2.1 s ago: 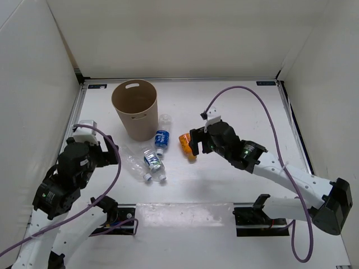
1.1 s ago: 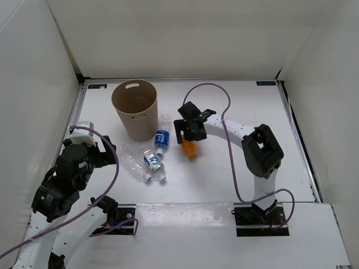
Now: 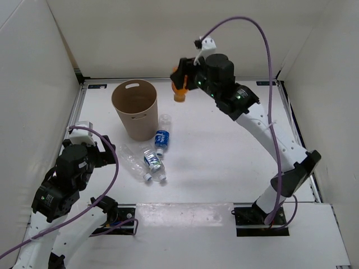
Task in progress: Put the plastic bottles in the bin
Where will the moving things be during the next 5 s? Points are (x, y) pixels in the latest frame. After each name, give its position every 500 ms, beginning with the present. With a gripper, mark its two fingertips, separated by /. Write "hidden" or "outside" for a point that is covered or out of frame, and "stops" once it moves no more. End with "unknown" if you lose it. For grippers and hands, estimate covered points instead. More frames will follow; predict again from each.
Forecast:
orange bottle: (179, 83) (134, 84) (141, 112) (141, 112) (141, 112) (139, 112) (136, 112) stops
clear unlabelled bottle: (134, 163) (134, 163) (134, 163) (134, 163) (134, 163) (132, 164) (128, 168) (123, 173) (117, 178) (111, 182) (106, 184)
robot's right gripper: (171, 76)/(186, 73) (123, 81)/(135, 75) (133, 73)/(152, 66) (179, 107)/(195, 109) (162, 127)/(175, 132) (158, 130)/(167, 135) (157, 132)/(164, 136) (153, 133)/(165, 140) (149, 133)/(161, 140) (150, 135)/(158, 140) (154, 138)/(161, 143)

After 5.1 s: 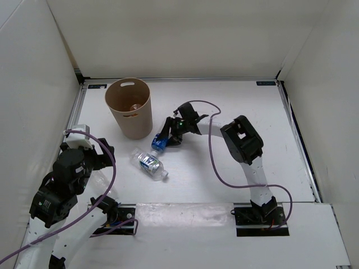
bottle with blue label: (162, 137) (171, 116) (159, 78) (132, 74) (134, 91) (136, 103) (131, 105) (127, 106) stops
clear unlabelled bottle: (105, 185) (109, 185) (111, 184) (110, 185) (109, 185) (108, 186) (108, 186) (108, 186) (113, 185) (119, 181) (116, 163)
robot's left gripper: (89, 149)/(112, 147) (89, 149)/(112, 147) (89, 149)/(112, 147) (88, 149)/(111, 147) (87, 149)/(110, 147) (83, 152)/(106, 147) (91, 167)/(108, 153) (99, 179)/(111, 163) (102, 185)/(114, 170) (109, 187)/(119, 173) (115, 182)/(124, 170)
robot's right gripper: (157, 140)/(164, 145) (170, 120)/(178, 123) (153, 83)/(164, 80) (131, 85)/(141, 78) (135, 85)/(151, 73) (177, 113)/(198, 100) (236, 148)/(257, 139) (244, 156)/(265, 150) stops

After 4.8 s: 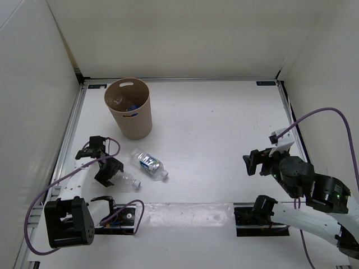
clear unlabelled bottle: (121, 179) (109, 141) (92, 85) (123, 87) (125, 100) (122, 103) stops
clear bottle with blue, green and white label: (149, 164) (149, 164) (149, 164) (149, 164) (149, 164) (149, 163) (150, 163) (152, 153) (110, 77) (128, 89) (135, 96)
robot's left gripper: (113, 183)/(122, 172) (107, 158)/(116, 146) (85, 90)/(96, 78) (114, 79)/(132, 73) (90, 101)/(110, 88) (130, 162)/(145, 150) (140, 164)/(152, 152) (143, 151)/(154, 142) (91, 67)/(107, 58) (105, 74)/(125, 68) (77, 92)/(100, 82)

